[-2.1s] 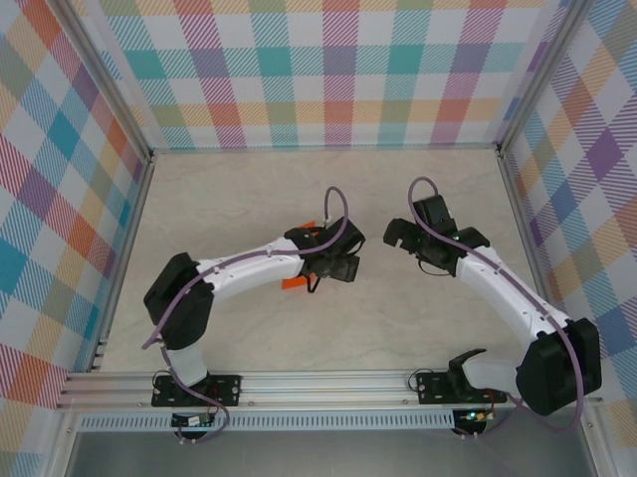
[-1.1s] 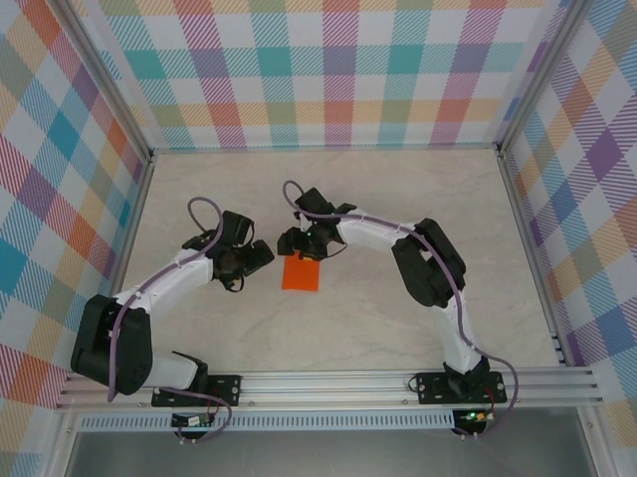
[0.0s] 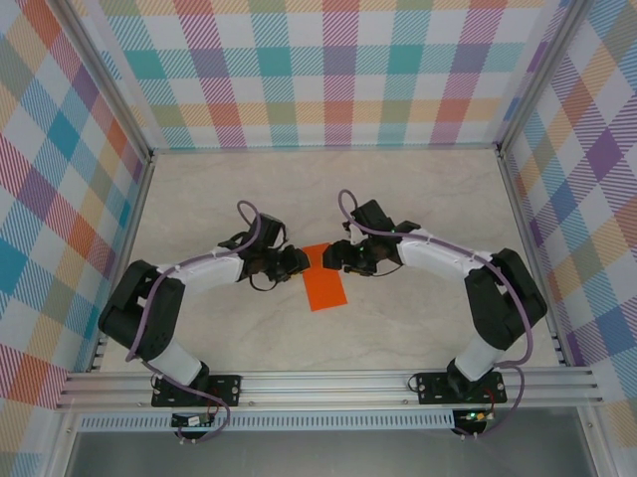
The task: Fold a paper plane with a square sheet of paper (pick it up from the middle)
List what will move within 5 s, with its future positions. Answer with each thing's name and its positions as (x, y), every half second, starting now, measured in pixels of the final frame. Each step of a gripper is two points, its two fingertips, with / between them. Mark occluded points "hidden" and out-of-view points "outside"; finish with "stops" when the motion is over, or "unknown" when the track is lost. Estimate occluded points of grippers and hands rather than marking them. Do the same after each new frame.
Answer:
robot's right gripper: (325, 266)/(344, 270) (335, 278)/(354, 287) (336, 285)/(349, 292) (335, 293)/(346, 299) (334, 297)/(346, 302) (336, 296)/(349, 301) (335, 298)/(348, 302) (334, 301)/(346, 305) (330, 297)/(339, 300) (338, 297)/(340, 298) (333, 289)/(334, 289)

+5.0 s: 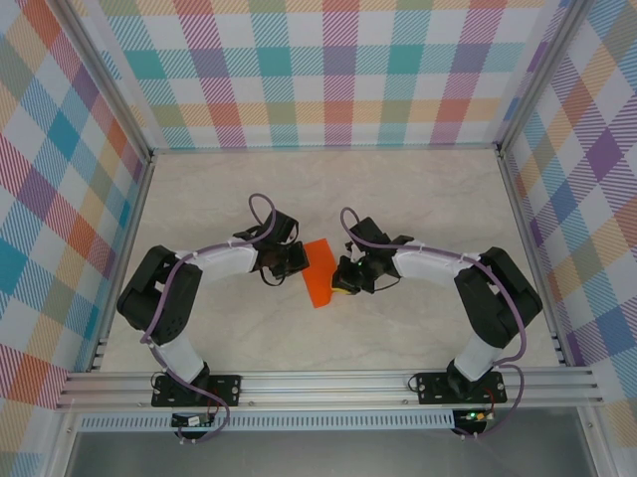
robot's left gripper: (303, 266)/(305, 265) (302, 269)/(303, 268) (302, 269)/(303, 268) (302, 269)/(303, 268) (302, 269)/(303, 268) (302, 269)/(303, 268) (302, 269)/(303, 268) (302, 269)/(303, 268) (286, 262)/(287, 262) (291, 269)/(292, 268) (304, 275)/(304, 275)
robot's right gripper: (333, 289)/(334, 289) (322, 284)/(323, 284) (314, 281)/(315, 281) (313, 279)/(314, 280) (312, 280)/(313, 280) (312, 280)/(313, 280) (311, 280)/(312, 280) (311, 280)/(312, 280) (305, 276)/(313, 280) (308, 277)/(313, 280) (312, 280)/(312, 281)

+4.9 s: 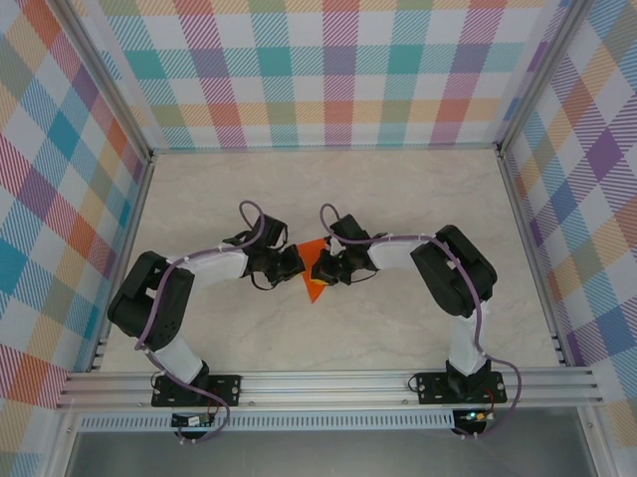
robot's right gripper: (312, 281)/(312, 281) (312, 280)/(312, 281) (312, 280)/(312, 280) (317, 278)/(317, 278) (327, 275)/(327, 275) (325, 264)/(325, 264) (325, 270)/(325, 270) (341, 252)/(341, 252) (313, 283)/(313, 283) (311, 295)/(311, 295) (311, 298)/(311, 298)

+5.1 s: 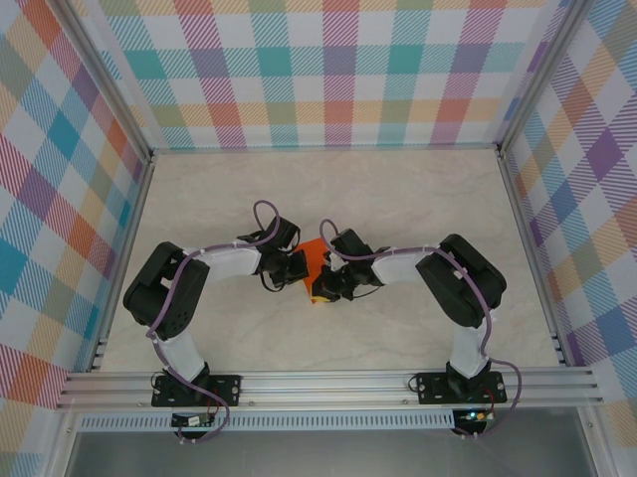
robot's left gripper: (303, 277)/(303, 277) (303, 277)/(303, 277) (302, 278)/(302, 278) (302, 278)/(302, 278) (301, 278)/(301, 278) (300, 278)/(300, 278) (296, 299)/(296, 299) (307, 303)/(307, 303) (306, 306)/(306, 306) (305, 307)/(305, 307) (306, 295)/(307, 295)
robot's right gripper: (311, 298)/(311, 298) (310, 298)/(310, 298) (311, 302)/(311, 302) (311, 303)/(311, 303) (312, 287)/(312, 287) (314, 290)/(314, 290) (310, 294)/(310, 294) (309, 294)/(309, 294) (310, 297)/(310, 297) (321, 279)/(321, 279) (336, 254)/(342, 257)

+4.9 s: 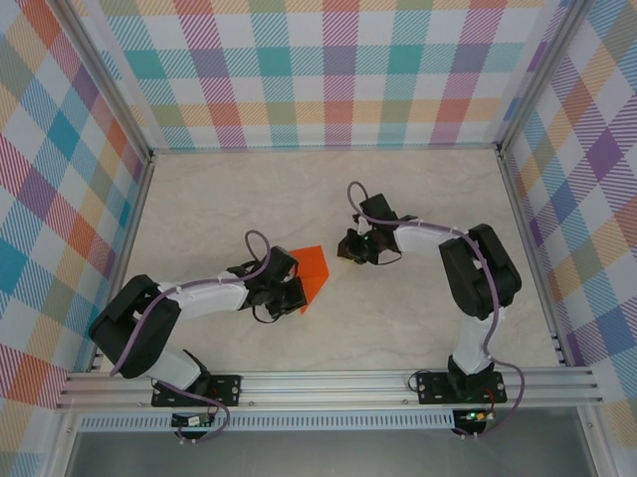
orange sheet of paper: (308, 273) (308, 273) (308, 273) (308, 273) (307, 274) (320, 268) (334, 263) (336, 263) stops
robot's left gripper: (303, 305)/(303, 305) (302, 285)/(303, 285) (297, 288)/(297, 288) (297, 288)/(297, 288) (297, 288)/(297, 288) (284, 283)/(297, 280) (269, 262)/(301, 254) (280, 257)/(312, 257) (301, 266)/(325, 278) (318, 269)/(330, 282) (322, 276)/(329, 285)
robot's right gripper: (338, 256)/(341, 257) (327, 265)/(337, 271) (319, 270)/(328, 276) (318, 272)/(329, 277) (317, 275)/(324, 279) (318, 273)/(318, 273) (334, 250)/(334, 250) (338, 245)/(338, 245) (342, 262)/(342, 262) (341, 269)/(341, 269) (341, 270)/(342, 271)

